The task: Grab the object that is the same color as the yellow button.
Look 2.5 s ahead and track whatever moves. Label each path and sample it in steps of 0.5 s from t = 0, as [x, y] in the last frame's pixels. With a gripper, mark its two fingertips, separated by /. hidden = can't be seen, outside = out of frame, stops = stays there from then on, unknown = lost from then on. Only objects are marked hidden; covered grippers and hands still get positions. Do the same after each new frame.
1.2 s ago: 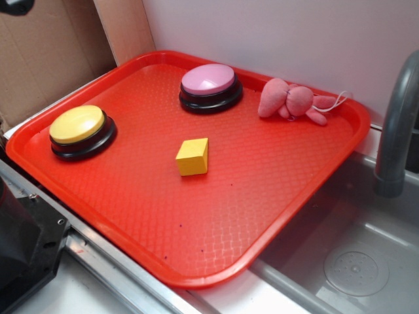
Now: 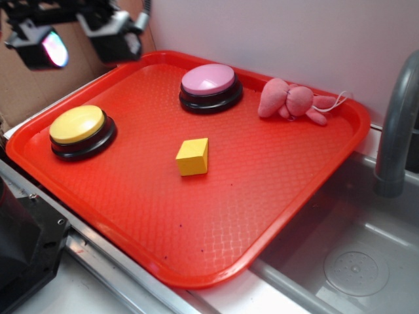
yellow wedge block: [192, 157] [192, 157] [192, 157] [188, 153] [168, 132] [135, 84]
robot's right gripper: [69, 73]/[127, 66] [138, 123]/[196, 112] [164, 156]/[218, 147] [173, 166]/[223, 157] [166, 149]/[204, 141] [136, 84]/[171, 89]

